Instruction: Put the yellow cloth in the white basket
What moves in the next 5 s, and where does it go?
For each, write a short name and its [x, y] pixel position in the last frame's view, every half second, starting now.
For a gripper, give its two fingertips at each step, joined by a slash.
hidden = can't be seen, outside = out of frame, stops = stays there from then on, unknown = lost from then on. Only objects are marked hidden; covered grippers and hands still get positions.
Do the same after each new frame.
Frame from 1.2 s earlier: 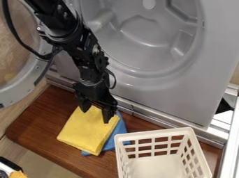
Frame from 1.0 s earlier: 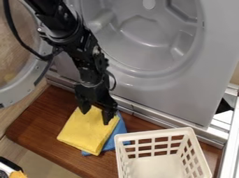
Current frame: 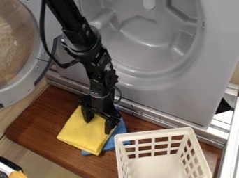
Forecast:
yellow cloth: [89, 129] [88, 129] [88, 129] [88, 126] [100, 123] [132, 134] [155, 146] [163, 159] [163, 160] [161, 157] [159, 156]
white plastic basket: [162, 159] [162, 159] [162, 159] [162, 159] [162, 159] [162, 159] [162, 159] [162, 159] [162, 158] [160, 155] [159, 154]
black robot gripper: [87, 123]/[107, 134] [92, 125]/[101, 130] [94, 126]/[99, 129] [93, 118]/[97, 121] [101, 109]/[107, 112] [136, 120]/[142, 124] [161, 135]/[168, 139] [170, 154]/[176, 158] [166, 157]/[174, 162] [160, 149]/[179, 160] [153, 137]/[182, 153]

